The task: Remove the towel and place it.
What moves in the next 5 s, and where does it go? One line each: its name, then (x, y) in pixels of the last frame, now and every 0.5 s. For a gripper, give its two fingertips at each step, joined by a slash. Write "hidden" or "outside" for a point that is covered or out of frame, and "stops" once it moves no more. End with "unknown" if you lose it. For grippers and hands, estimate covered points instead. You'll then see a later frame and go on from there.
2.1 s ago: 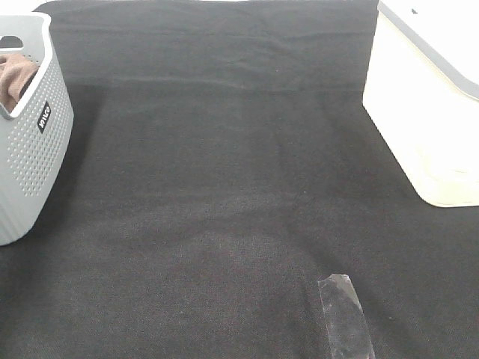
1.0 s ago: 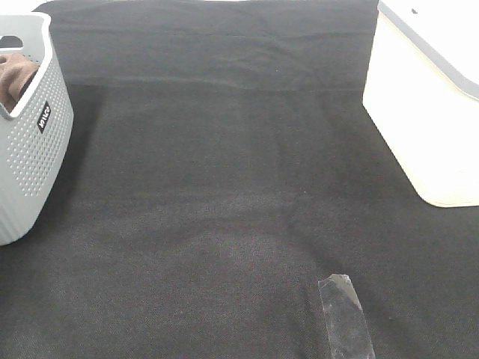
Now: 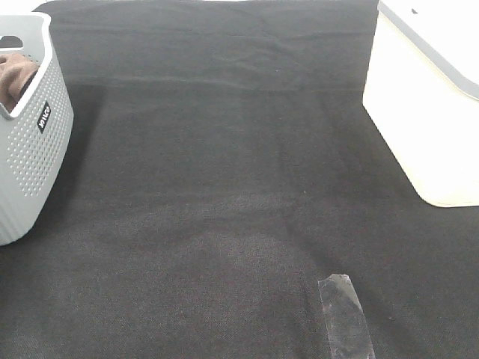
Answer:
brown towel: (12, 78) (12, 78) (12, 79) (11, 62) (54, 50) (100, 55) (121, 62) (132, 67) (141, 78) (156, 64) (130, 55)
right gripper: outside outside outside outside outside (340, 96)/(382, 40) (212, 117)/(244, 57) (164, 117)/(189, 74) (177, 102)/(189, 89) (186, 99)/(190, 94) outside

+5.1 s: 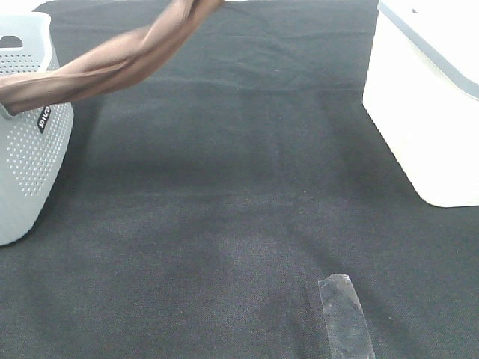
brown towel: (116, 58) (220, 62) (204, 69) (216, 58) (229, 48) (246, 45) (244, 55) (251, 59) (254, 59) (246, 61) (235, 66)

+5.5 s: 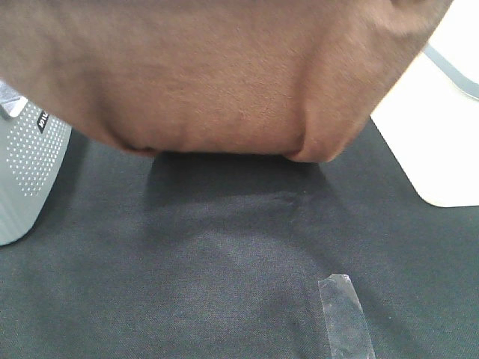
brown towel: (223, 71) (227, 121) (219, 143) (230, 205) (237, 237) (238, 252) stops
left gripper: outside (9, 120)/(10, 112) outside outside (26, 357)/(31, 355) outside outside outside outside outside (64, 251)/(129, 275)
right gripper: outside (407, 62)/(402, 52) (427, 97)/(423, 87) (444, 217)/(439, 207) (433, 298)/(427, 289) (421, 344)/(415, 339) (415, 358)/(408, 356) outside outside outside (413, 188)/(359, 188)

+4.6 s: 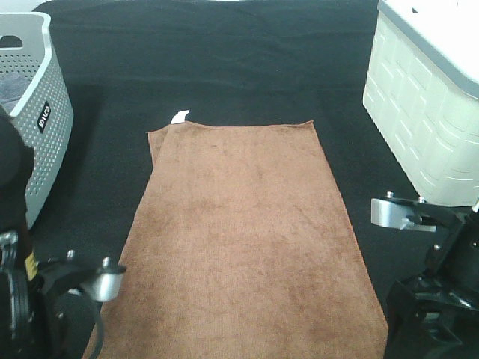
left gripper: outside (64, 251)/(129, 275) (112, 147)/(161, 153) (102, 133)/(147, 132) (115, 141)/(153, 138) (117, 146)/(152, 140) (120, 143)/(155, 136) (138, 143)/(162, 138) (157, 143)/(169, 140) (166, 139)/(170, 138) (156, 124)/(160, 123)
right gripper: outside (413, 188)/(359, 188) (385, 129)/(339, 128) (354, 107)/(314, 107) (339, 119)/(302, 120) (327, 128)/(293, 128) (331, 134)/(295, 134) (320, 134)/(296, 134) (309, 134)/(297, 135) (302, 134)/(298, 135) (304, 127)/(300, 127)

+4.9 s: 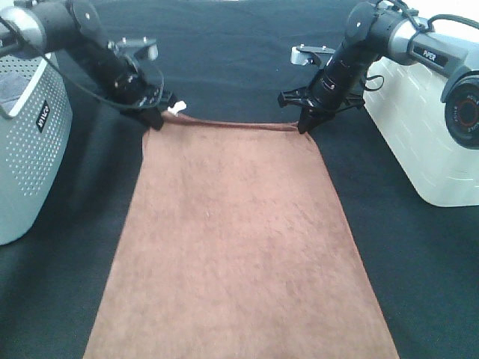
brown towel: (238, 253) (234, 237) (238, 230) (239, 230) (239, 233) (238, 239) stops
left gripper: (156, 129)/(160, 128) (157, 92)/(162, 90) (183, 73)/(187, 70) (188, 83)/(192, 80) (190, 91)/(194, 88) (192, 105)/(196, 102) (191, 102)/(195, 99) (188, 104)/(192, 101) (185, 106)/(189, 103) (181, 110)/(186, 107) (178, 114)/(183, 111)
right gripper: (304, 132)/(300, 132) (304, 92)/(301, 92) (313, 71)/(308, 70) (317, 68)/(313, 66) (315, 77)/(310, 76) (312, 90)/(307, 88) (304, 91)/(299, 89) stops

